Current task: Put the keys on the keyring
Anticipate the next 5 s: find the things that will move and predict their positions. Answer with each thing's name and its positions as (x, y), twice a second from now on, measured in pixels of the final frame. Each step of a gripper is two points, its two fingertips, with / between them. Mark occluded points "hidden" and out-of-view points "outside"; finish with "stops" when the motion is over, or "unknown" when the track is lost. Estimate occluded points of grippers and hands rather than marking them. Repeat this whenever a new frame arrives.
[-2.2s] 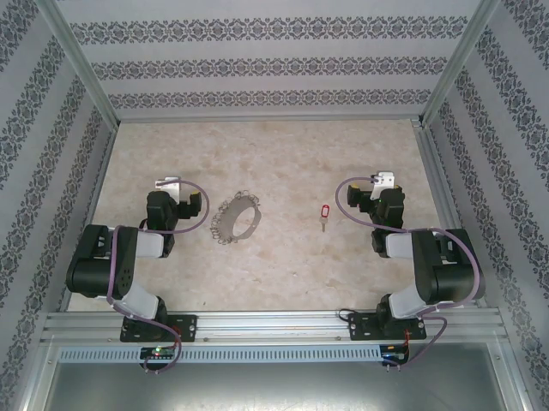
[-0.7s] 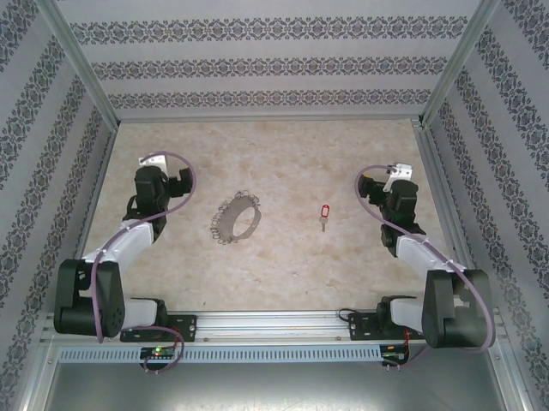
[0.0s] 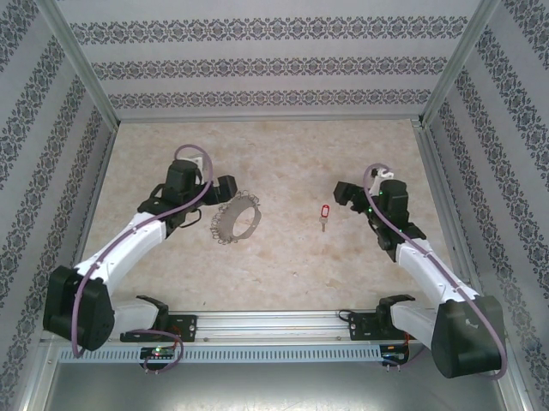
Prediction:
robot's left gripper: (205, 188)/(232, 184) (241, 196)/(263, 201) (258, 202)/(266, 206) (255, 207)/(261, 211) (255, 207)/(260, 210) (254, 208)/(259, 211) (255, 206)/(259, 209) (256, 203)/(261, 207) (255, 205)/(259, 208) (252, 204)/(257, 208) (250, 201)/(253, 204)
robot's right gripper: (340, 184)/(366, 190) (317, 201)/(336, 205) (309, 210)/(327, 216) stops

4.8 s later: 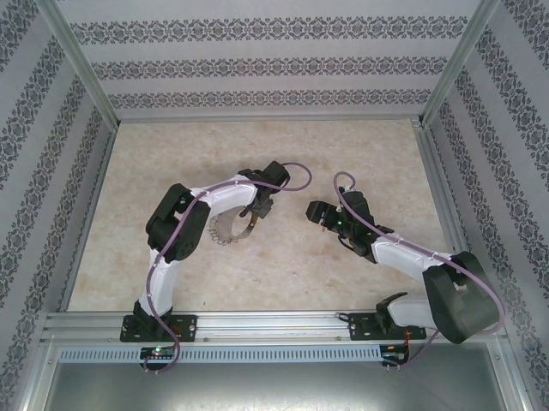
metal plate with keyrings: (233, 218) (233, 218) (235, 219) (240, 217) (260, 212) (280, 213) (281, 208) stops
robot's left gripper: (251, 203)/(255, 207) (249, 200)/(251, 202) (252, 201)/(252, 201) (259, 194)/(259, 194) (267, 194)/(267, 194) (275, 196)/(276, 196) (279, 190)/(279, 190) (282, 187)/(282, 187) stops
robot's right gripper: (311, 208)/(330, 215) (309, 207)/(331, 216) (313, 206)/(336, 215) (296, 202)/(307, 204) (290, 198)/(294, 197) (288, 195)/(290, 194) (284, 198)/(287, 196) (292, 192)/(296, 189) (290, 193)/(292, 190) stops

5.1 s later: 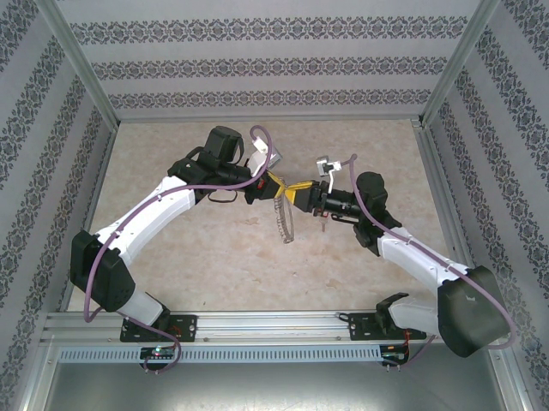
metal plate with keyrings: (284, 210) (287, 211) (289, 211) (285, 215) (283, 214) (284, 202) (284, 199) (285, 201) (285, 198) (285, 201) (284, 203)
robot's left gripper: (284, 189)/(284, 189) (284, 190)/(284, 190) (284, 190)/(284, 190) (284, 190)/(284, 190) (281, 176)/(287, 185) (272, 167)/(280, 174) (278, 168)/(283, 172) (281, 171)/(286, 175) (285, 174)/(287, 176) stops
robot's right gripper: (286, 192)/(288, 189) (288, 190)/(291, 187) (287, 188)/(288, 185) (286, 188)/(287, 187) (289, 190)/(289, 190) (289, 182)/(289, 181) (289, 174)/(289, 174) (289, 174)/(289, 174) (290, 172)/(290, 172) (291, 171)/(292, 168) (303, 176)/(306, 172)

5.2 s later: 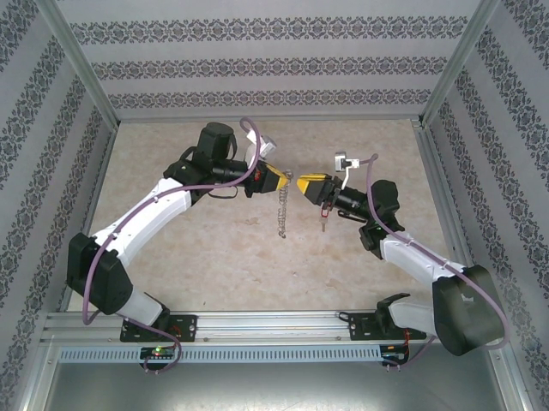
metal plate with keyrings: (284, 204) (284, 205) (285, 206) (284, 205) (281, 203) (279, 196) (278, 187) (279, 183) (283, 182) (282, 182) (278, 186)
robot's left gripper: (285, 181)/(286, 181) (285, 186)/(285, 186) (285, 186)/(285, 187) (286, 187)/(286, 187) (280, 177)/(285, 183) (270, 165)/(273, 166) (272, 163)/(274, 164) (275, 165)/(276, 166) (278, 166)/(279, 167) stops
robot's right gripper: (298, 181)/(300, 179) (291, 187)/(293, 184) (289, 188)/(290, 186) (289, 187)/(290, 187) (289, 184)/(289, 184) (289, 173)/(290, 173) (288, 164)/(288, 164) stops

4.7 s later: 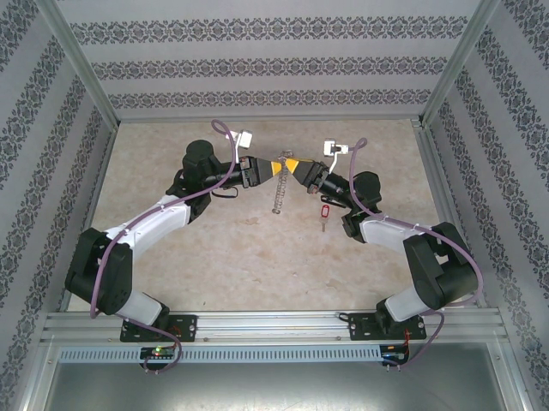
metal plate with keyrings: (281, 182) (275, 188) (282, 185) (283, 191) (285, 194) (282, 194) (284, 195) (285, 198) (285, 200) (285, 203) (285, 205)
robot's left gripper: (278, 166)/(281, 167) (279, 162)/(281, 163) (281, 164)/(282, 164) (282, 166)/(282, 166) (281, 170)/(281, 170) (281, 172)/(281, 172) (282, 172)/(282, 172) (283, 182)/(283, 182) stops
robot's right gripper: (287, 161)/(287, 161) (287, 162)/(287, 162) (286, 162)/(287, 162) (293, 162)/(295, 160) (311, 163)/(324, 165) (340, 169)/(363, 175) (322, 176)/(337, 180) (309, 174)/(313, 174) (294, 178)/(296, 178) (289, 182)/(291, 181) (287, 184)/(288, 183)

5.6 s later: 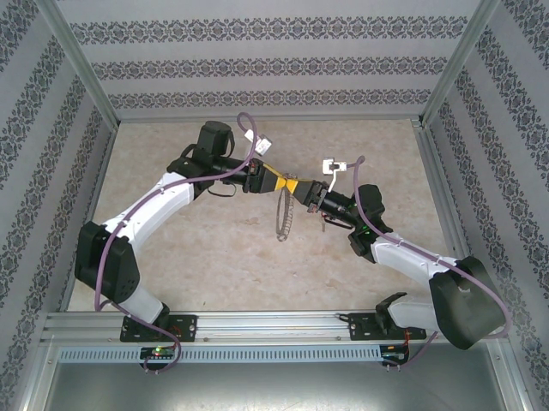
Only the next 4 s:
metal plate with keyrings: (286, 207) (277, 192) (280, 193) (282, 189) (280, 190) stops
robot's left gripper: (283, 180)/(285, 184) (269, 168)/(276, 172) (272, 162)/(276, 163) (274, 166)/(276, 167) (266, 164)/(271, 165) (272, 170)/(275, 171) (273, 170)/(276, 171) stops
robot's right gripper: (287, 182)/(287, 182) (290, 175)/(290, 175) (288, 173)/(289, 173) (288, 169)/(288, 169) (288, 168)/(288, 168) stops

